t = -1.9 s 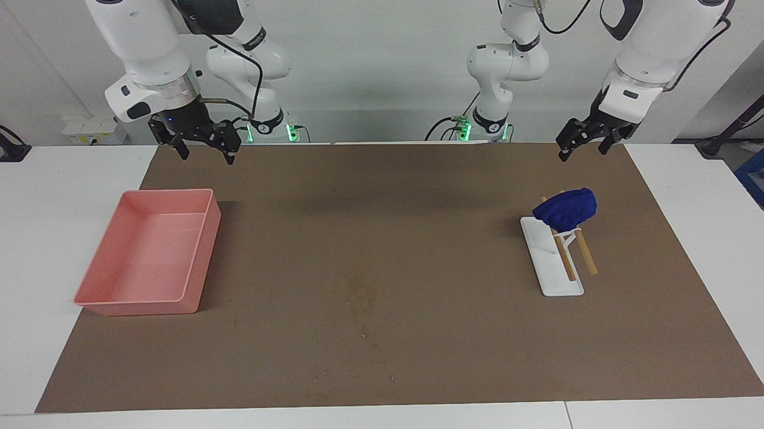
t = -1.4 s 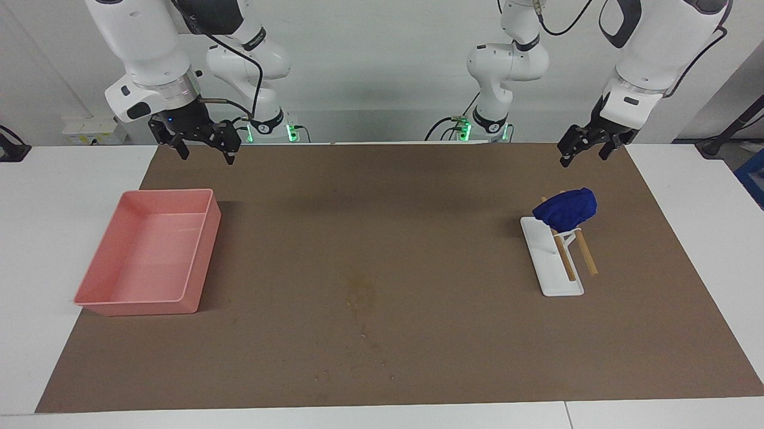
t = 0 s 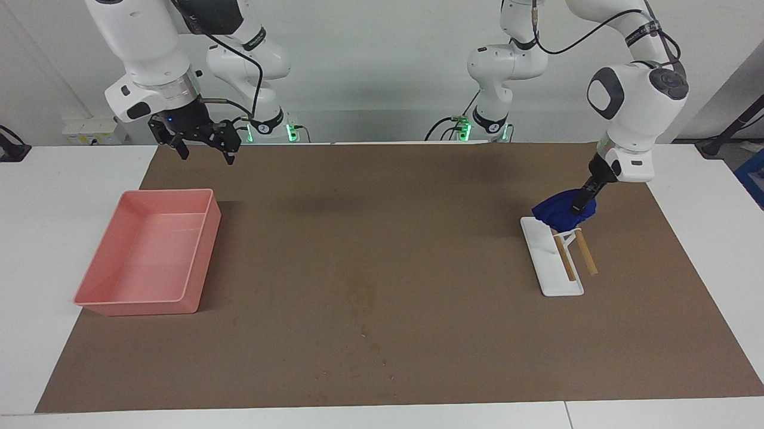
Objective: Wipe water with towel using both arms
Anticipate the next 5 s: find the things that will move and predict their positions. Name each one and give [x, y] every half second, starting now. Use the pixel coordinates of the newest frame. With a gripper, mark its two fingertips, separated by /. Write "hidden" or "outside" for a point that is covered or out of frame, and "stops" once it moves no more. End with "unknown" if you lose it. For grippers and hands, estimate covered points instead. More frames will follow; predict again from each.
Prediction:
blue towel: [565, 210] [558, 211] [529, 208] [452, 195] [395, 192] [395, 192] [385, 189] [369, 184] [345, 174] [347, 177] [346, 196]
robot's left gripper: [576, 212]/[593, 193] [569, 212]/[571, 205] [553, 198]/[553, 191] [457, 185]/[455, 177] [406, 179]/[402, 172] [408, 181]/[405, 174] [406, 181]/[403, 174] [376, 169]/[372, 162] [351, 156]/[346, 150] [354, 158]/[347, 149] [396, 174]/[386, 150]
robot's right gripper: [188, 156]/[230, 161] [188, 156]/[230, 161] [188, 156]/[230, 161] [188, 156]/[230, 161] [202, 157]/[241, 161] [259, 157]/[285, 168] [309, 162]/[326, 179] [342, 167]/[353, 188] [346, 175]/[353, 189] [350, 182]/[352, 186] [348, 202]/[349, 206]

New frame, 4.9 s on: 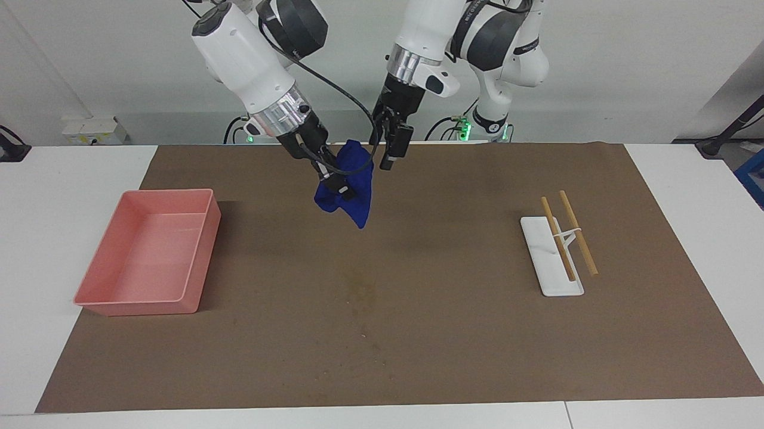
blue towel: [346, 186] [348, 264] [358, 322] [364, 336] [364, 331] [361, 321] [360, 307] [357, 288] [357, 267] [372, 267] [365, 270]
robot's left gripper: [386, 171]/[375, 148] [469, 172]/[471, 145] [545, 162]/[564, 141] [574, 157]/[607, 146] [573, 158]/[608, 149] [571, 161]/[606, 152] [565, 162]/[600, 155] stops
robot's right gripper: [349, 195]/[350, 199] [349, 276]/[350, 280] [358, 330]/[360, 334] [368, 343]/[370, 347] [363, 335]/[365, 339] [360, 325]/[363, 329] [359, 311]/[361, 315] [356, 290]/[358, 294] [356, 270]/[359, 274] [372, 269]/[375, 272] [362, 276]/[366, 278]

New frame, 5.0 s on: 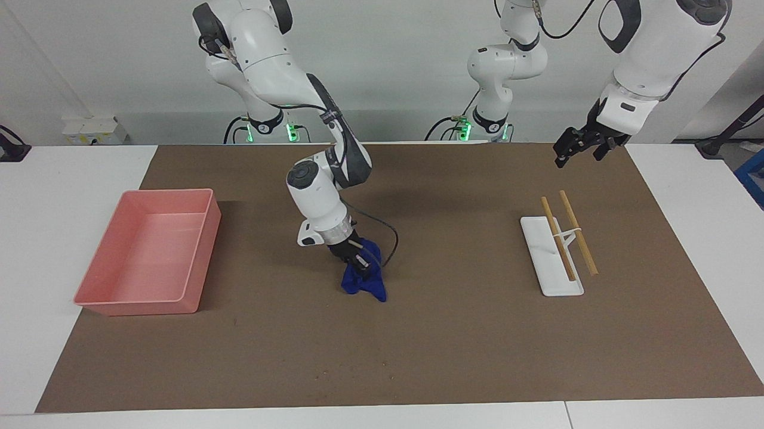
blue towel: [365, 271] [323, 286] [281, 257] [216, 237] [170, 224] [168, 222] [176, 228] stops
robot's right gripper: [362, 276]/[365, 278] [321, 291]/[324, 293] [280, 261]/[284, 264] [211, 233]/[215, 235] [158, 225]/[163, 227] [166, 220]/[172, 221] [151, 207]/[179, 214] [170, 189]/[207, 196] [192, 176]/[233, 182] [179, 156]/[222, 162] [170, 148]/[213, 155]

